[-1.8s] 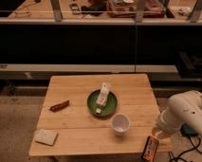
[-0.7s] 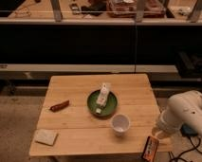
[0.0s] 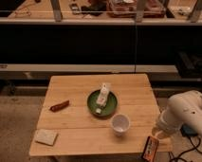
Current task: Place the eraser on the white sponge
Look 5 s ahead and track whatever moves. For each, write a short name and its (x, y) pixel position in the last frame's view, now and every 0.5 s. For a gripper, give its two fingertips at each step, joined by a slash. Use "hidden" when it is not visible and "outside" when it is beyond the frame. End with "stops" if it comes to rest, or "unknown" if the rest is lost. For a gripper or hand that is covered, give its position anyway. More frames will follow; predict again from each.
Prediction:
robot's right gripper: (161, 140)/(151, 133) (161, 140)/(151, 133) (163, 135)/(152, 128) (162, 134)/(147, 125) (172, 145)/(146, 131) (169, 149)/(144, 136) (169, 149)/(144, 137) (168, 150)/(144, 139) (166, 151)/(142, 140) (165, 150)/(141, 140) (157, 148)/(145, 143)

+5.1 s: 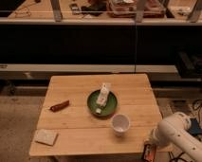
orange and black eraser: (150, 150) (149, 148) (153, 128) (134, 114) (112, 109) (101, 113) (99, 114) (99, 114) (92, 111) (66, 107) (40, 108)
robot's right gripper: (156, 147)/(147, 144) (151, 144)/(149, 143) (152, 121)/(150, 121) (139, 100)/(137, 100) (105, 105)/(104, 105) (98, 109)/(96, 109) (97, 109)/(96, 109) (97, 109)/(96, 108) (97, 108)/(96, 108) (67, 101)/(65, 101) (34, 104)/(32, 105)

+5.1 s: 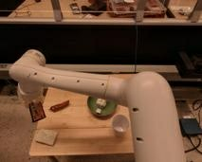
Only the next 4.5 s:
orange and black eraser: (36, 109) (37, 111) (43, 119) (42, 127) (48, 128) (46, 130) (46, 133) (44, 136) (43, 137) (43, 137)
robot's right gripper: (33, 105)/(31, 105) (34, 107)/(32, 107) (42, 114)/(41, 114) (37, 124)/(35, 125) (43, 126)/(41, 127) (41, 128)/(40, 129) (44, 129)/(36, 136) (48, 126)/(28, 144) (49, 123)/(28, 142) (52, 117)/(31, 134)

